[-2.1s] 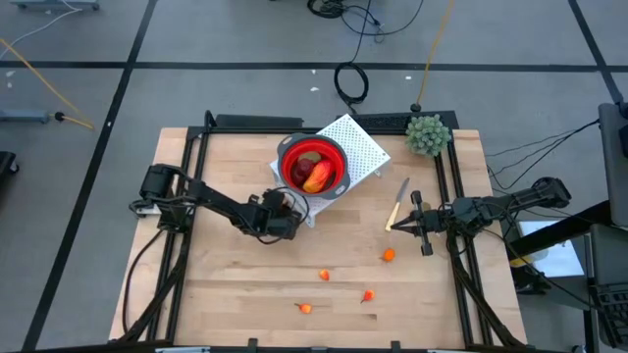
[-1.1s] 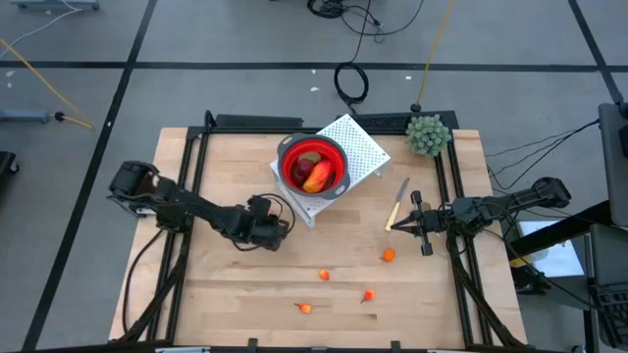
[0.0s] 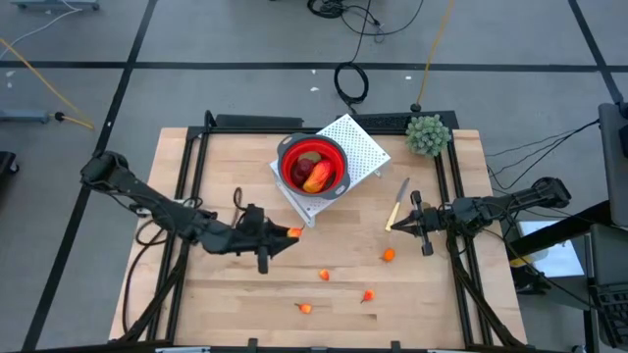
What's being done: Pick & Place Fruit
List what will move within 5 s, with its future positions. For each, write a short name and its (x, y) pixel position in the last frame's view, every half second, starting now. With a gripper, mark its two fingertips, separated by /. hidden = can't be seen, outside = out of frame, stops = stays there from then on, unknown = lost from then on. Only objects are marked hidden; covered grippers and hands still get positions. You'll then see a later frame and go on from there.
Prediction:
small orange-red fruit: (294, 232) (280, 245) (264, 253) (248, 257) (218, 235) (225, 214) (251, 187) (257, 177) (263, 167) (281, 151) (294, 148)
robot's left gripper: (298, 233)/(299, 239) (291, 243)/(288, 252) (266, 258)/(259, 269) (256, 255)/(249, 267) (219, 229)/(215, 243) (219, 219)/(217, 233) (255, 174)/(260, 184) (263, 163)/(271, 172) (264, 159)/(273, 167) (286, 143)/(293, 150) (299, 137)/(304, 144)

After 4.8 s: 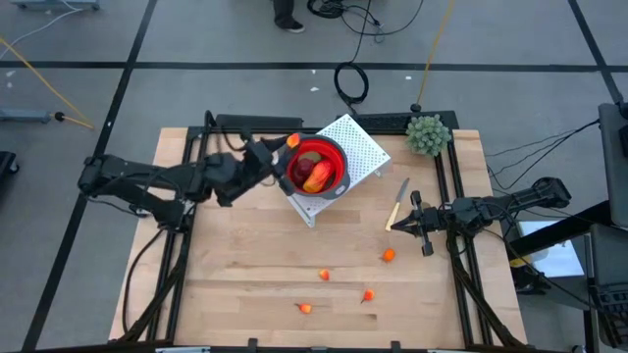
small orange-red fruit: (292, 141) (295, 158) (300, 174) (305, 182) (305, 180) (306, 177) (303, 180) stops
robot's left gripper: (295, 136)/(301, 143) (299, 147)/(303, 154) (303, 175)/(306, 182) (306, 177)/(309, 183) (307, 180)/(309, 186) (307, 177)/(309, 183) (306, 174)/(310, 183) (304, 166)/(310, 178) (301, 186)/(305, 198) (302, 199)/(304, 212) (301, 198)/(304, 211)

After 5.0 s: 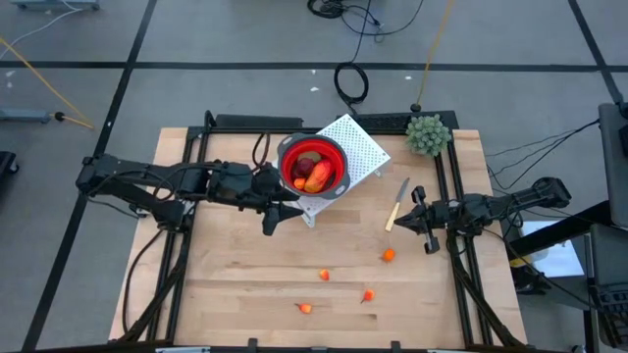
robot's left gripper: (301, 198)/(304, 211) (310, 212)/(312, 226) (317, 220)/(317, 236) (318, 220)/(318, 236) (306, 236)/(308, 250) (297, 279)/(297, 296) (309, 295)/(305, 311) (309, 304)/(305, 320) (308, 300)/(304, 316) stops

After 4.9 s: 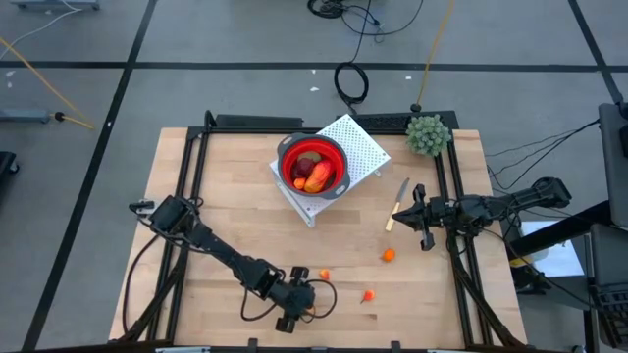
small yellow-red fruit: (310, 310) (310, 305) (330, 267) (339, 223) (332, 191) (326, 178) (326, 177) (327, 170) (328, 161) (329, 152) (327, 149)
robot's left gripper: (311, 302)/(307, 315) (310, 303)/(309, 308) (333, 267)/(333, 274) (349, 218)/(349, 226) (336, 190)/(336, 196) (328, 174)/(327, 173) (329, 176)/(328, 174) (330, 176)/(331, 176) (338, 168)/(341, 168) (334, 153)/(339, 155) (324, 143)/(329, 147)

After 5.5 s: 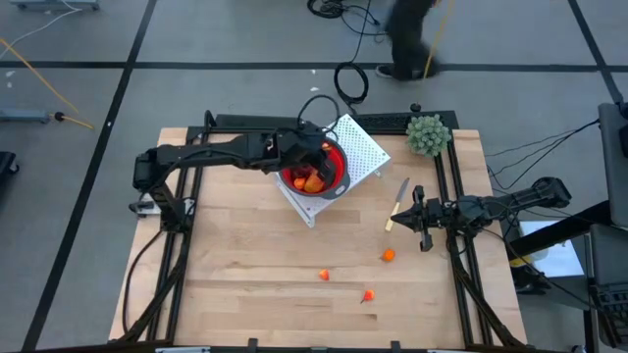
robot's left gripper: (325, 146)/(329, 150) (327, 155)/(331, 159) (323, 155)/(327, 159) (321, 149)/(330, 159) (332, 153)/(341, 164) (339, 205)/(345, 218) (358, 246)/(362, 256) (354, 274)/(358, 281) (324, 282)/(331, 285) (320, 286)/(328, 286) (319, 283)/(335, 283)

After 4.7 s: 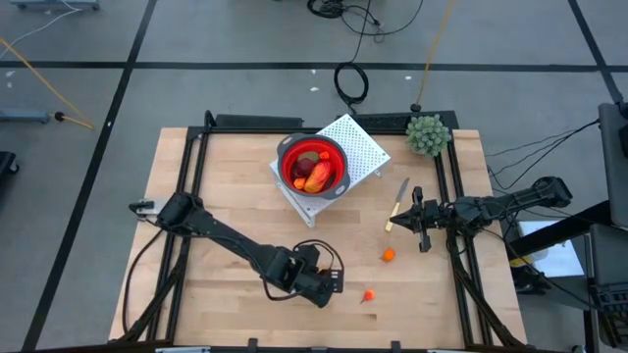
small yellow-red fruit: (324, 275) (325, 272) (326, 269) hidden hidden hidden hidden hidden (373, 282) (390, 285) (388, 294)
robot's left gripper: (320, 281)/(331, 282) (322, 283)/(338, 284) (325, 277)/(336, 275) (324, 277)/(333, 276) (318, 279)/(333, 276) (312, 278)/(325, 275) (317, 272)/(323, 271) (325, 277)/(332, 278) (378, 284)/(382, 289) (393, 286)/(394, 294) (394, 296)/(390, 306)

